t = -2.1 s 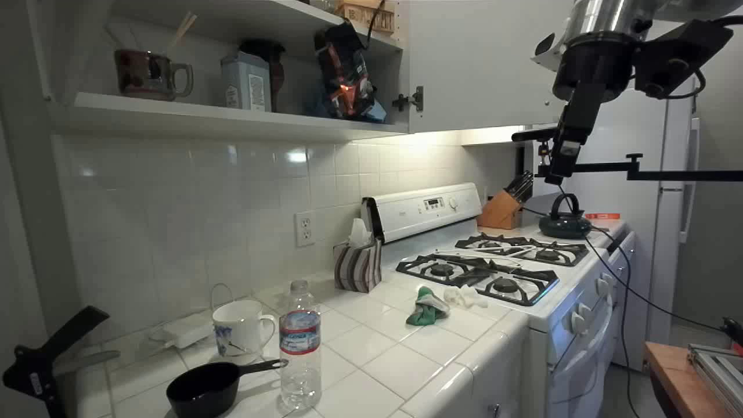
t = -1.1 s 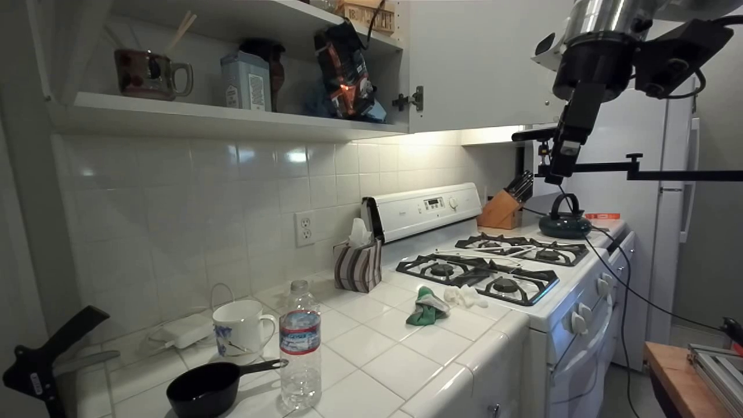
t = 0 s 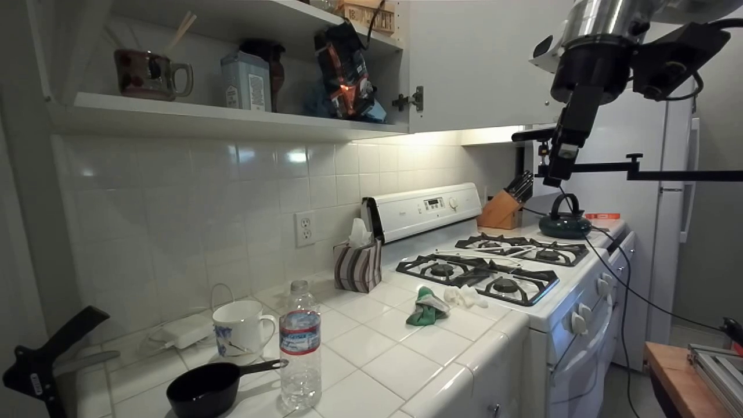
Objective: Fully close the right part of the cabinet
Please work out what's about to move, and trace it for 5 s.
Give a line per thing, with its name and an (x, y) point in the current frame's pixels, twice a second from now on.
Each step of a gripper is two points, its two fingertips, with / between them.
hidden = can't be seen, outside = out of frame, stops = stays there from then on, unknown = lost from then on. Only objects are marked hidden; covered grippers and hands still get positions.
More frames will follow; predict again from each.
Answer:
gripper: (551, 185)/(556, 179) (526, 195)/(526, 192) (505, 184)/(506, 183) (489, 139)/(484, 149) (488, 133)/(484, 159) (487, 134)/(485, 169) (493, 130)/(493, 167) (512, 115)/(517, 154) (527, 93)/(537, 130) (527, 102)/(540, 135) (533, 103)/(548, 135)

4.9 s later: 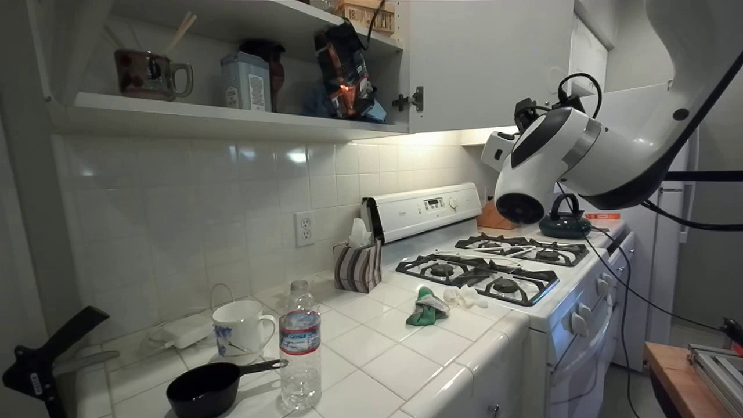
white cabinet door: (490, 64) (490, 64) (490, 64) (490, 64) (489, 64) (484, 62) (473, 60) (464, 59) (453, 58) (453, 58) (473, 60)
gripper: (532, 104)/(546, 136) (534, 92)/(548, 124) (534, 91)/(548, 123) (538, 91)/(552, 122) (540, 83)/(552, 116) (522, 69)/(530, 106) (499, 65)/(506, 106) (487, 64)/(494, 106) (477, 66)/(486, 108) (457, 62)/(460, 113) (473, 62)/(465, 119)

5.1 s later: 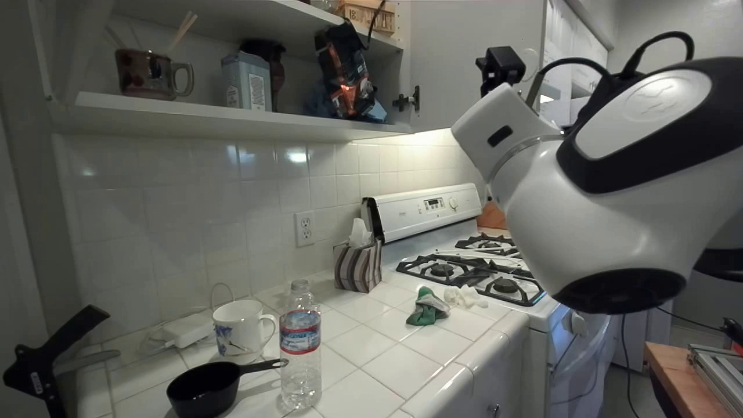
gripper: (482, 62)/(471, 120) (548, 64)/(524, 122) (574, 77)/(563, 123) (567, 82)/(570, 117) (554, 79)/(560, 114) (575, 80)/(574, 120) (587, 83)/(583, 125) (579, 76)/(575, 118) (575, 86)/(573, 126) (574, 98)/(574, 136) (570, 95)/(570, 132)

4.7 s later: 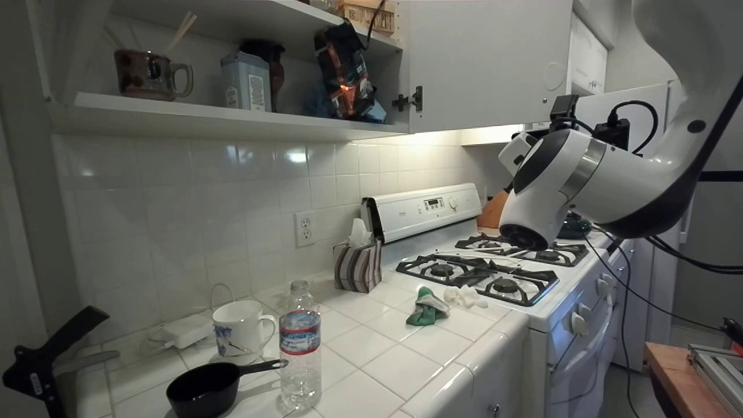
white cabinet door: (489, 64) (490, 64) (490, 64) (490, 64) (490, 64) (490, 64) (488, 63) (482, 62) (478, 62) (474, 61) (470, 60)
gripper: (572, 98)/(573, 135) (568, 93)/(568, 129) (562, 88)/(560, 123) (564, 86)/(562, 122) (566, 86)/(565, 121) (565, 79)/(563, 113) (552, 73)/(548, 108) (533, 72)/(527, 109) (526, 69)/(521, 107) (517, 67)/(513, 106) (506, 73)/(504, 112)

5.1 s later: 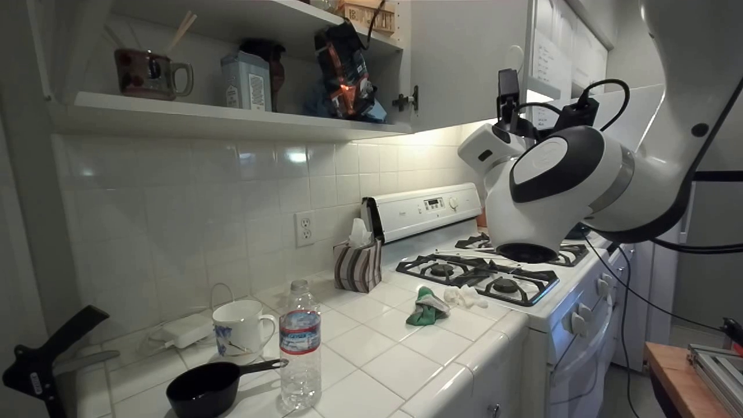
white cabinet door: (469, 60) (463, 60) (456, 59) (451, 58) (448, 58) (446, 58) (444, 58) (442, 58) (435, 58) (420, 58) (403, 59)
gripper: (505, 72)/(503, 112) (496, 68)/(496, 107) (487, 66)/(488, 106) (481, 62)/(484, 102) (476, 62)/(483, 101) (463, 75)/(471, 114) (459, 74)/(467, 114) (454, 68)/(463, 109) (443, 67)/(451, 110) (410, 68)/(421, 113) (379, 71)/(394, 116)

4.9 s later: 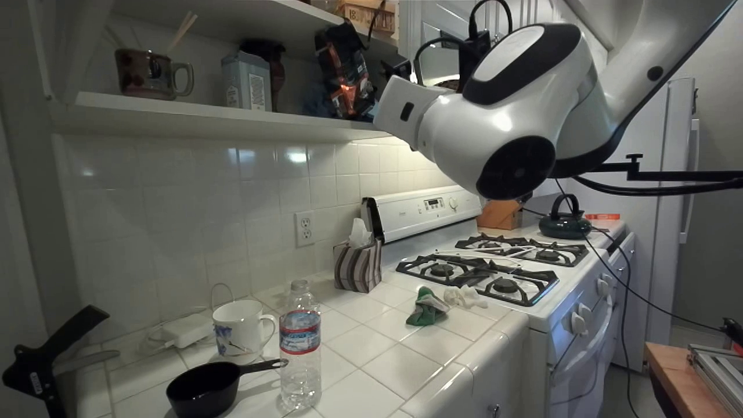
white cabinet door: (406, 58) (393, 60) (390, 61) stops
gripper: (385, 71)/(399, 116) (358, 71)/(376, 116) (323, 58)/(346, 110) (358, 124)/(378, 174) (433, 131)/(455, 182) (486, 163)/(516, 202) (511, 176)/(543, 208) (505, 105)/(518, 128) (490, 43)/(484, 59) (490, 59)/(483, 73) (466, 78)/(448, 82)

